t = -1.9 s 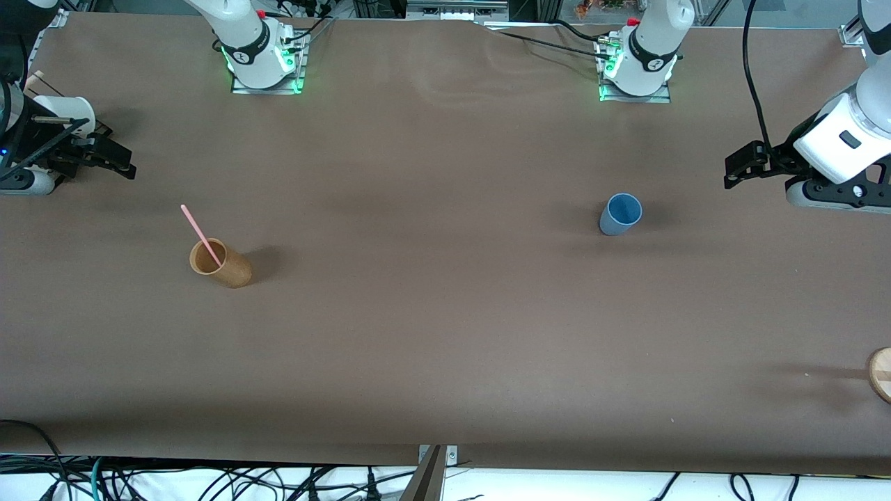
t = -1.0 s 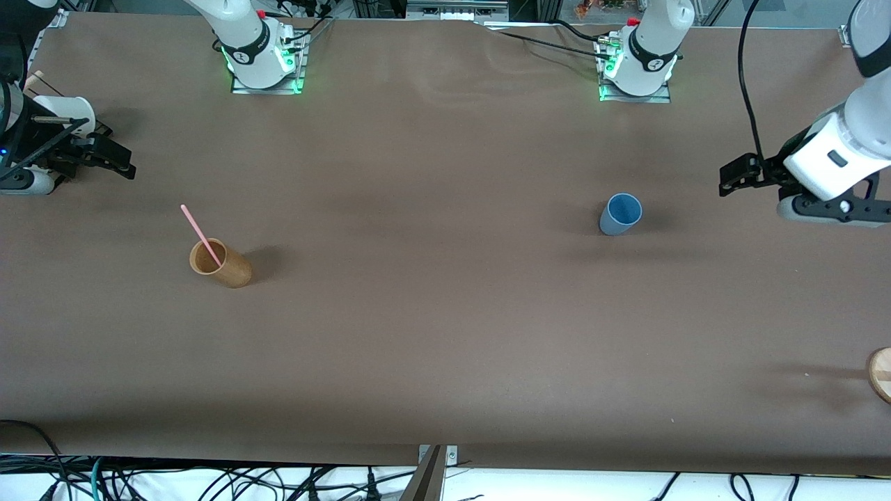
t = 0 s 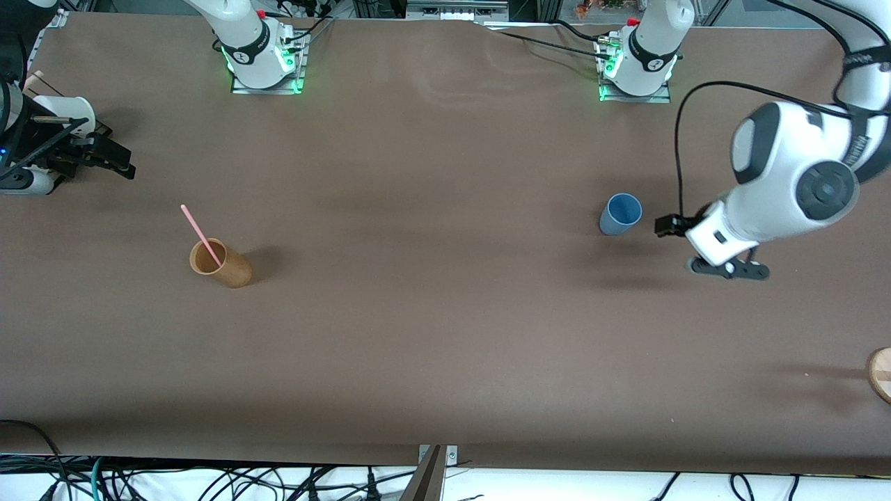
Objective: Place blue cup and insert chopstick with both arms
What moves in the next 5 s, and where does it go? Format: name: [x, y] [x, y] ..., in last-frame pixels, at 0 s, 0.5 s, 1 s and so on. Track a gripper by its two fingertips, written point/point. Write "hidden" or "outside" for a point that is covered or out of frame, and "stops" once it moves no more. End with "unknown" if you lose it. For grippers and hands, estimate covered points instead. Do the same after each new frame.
robot's left gripper: [663, 233]/[707, 238] [641, 203]/[682, 209] [632, 204]/[671, 210] [627, 210]/[664, 215] [632, 213]/[647, 215] [642, 220]/[644, 220] [576, 223]/[578, 224] [469, 225]/[471, 225] [457, 235]/[459, 234] [454, 238]/[456, 238] [445, 242]/[464, 240]
robot's right gripper: [76, 173]/[130, 175] [76, 173]/[130, 175] [76, 173]/[130, 175] [76, 173]/[130, 175] [76, 173]/[130, 175] [76, 173]/[130, 175] [76, 173]/[131, 175] [76, 173]/[131, 175] [110, 192]/[160, 193] [140, 216]/[188, 215] [149, 217]/[195, 216]

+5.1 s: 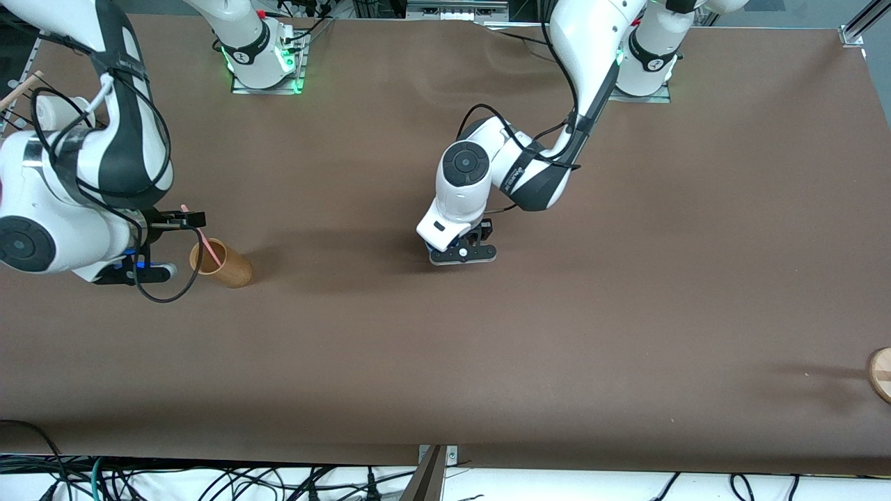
pink chopstick: [205, 241] [205, 241] [205, 241] [205, 240] [206, 239] [206, 239] [202, 237] [198, 235] [210, 229] [241, 222] [272, 215]
robot's left gripper: [441, 244]/[468, 242] [463, 254]/[505, 248] [543, 249]/[593, 246] [699, 223]/[756, 227] [749, 206]/[809, 214] [773, 185]/[835, 190] [762, 190]/[821, 195] stops
robot's right gripper: [152, 218]/[197, 217] [160, 218]/[203, 219] [171, 215]/[211, 215] [186, 212]/[204, 212] [195, 212]/[200, 212] [196, 211]/[200, 212] [193, 211]/[197, 211] [190, 210]/[194, 210] [180, 202]/[185, 202] [180, 186]/[185, 185] [225, 167]/[230, 166]

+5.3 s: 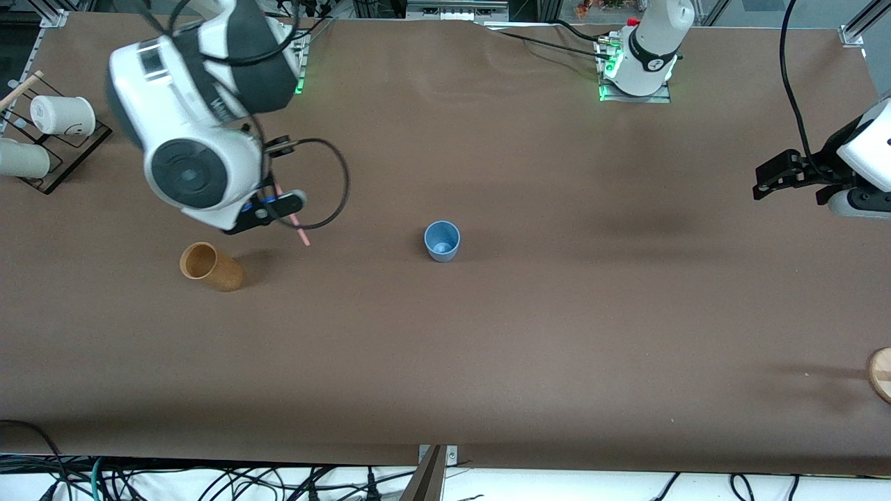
pink chopstick: [290, 212] [362, 196] [406, 192] [425, 192] [424, 198] [423, 202] [425, 204] [428, 209] [431, 216] stops
robot's right gripper: [257, 155]/[262, 153] [326, 142]/[330, 140] [375, 137]/[379, 135] [386, 146]/[390, 143] [385, 157]/[389, 154] [388, 158]/[392, 155] [389, 162]/[393, 160] [395, 170]/[398, 167] [395, 175]/[399, 173] [384, 185]/[410, 165] [368, 179]/[404, 152]

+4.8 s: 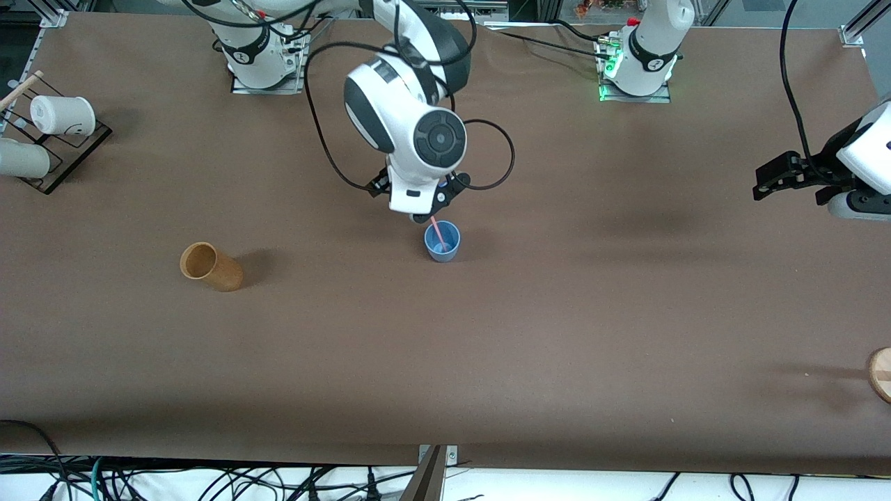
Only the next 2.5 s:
robot's right gripper: [378, 185]/[412, 159] [313, 185]/[357, 161] [229, 214]/[282, 200] [194, 251]/[247, 242] [155, 228]/[203, 230] [93, 189]/[141, 196]

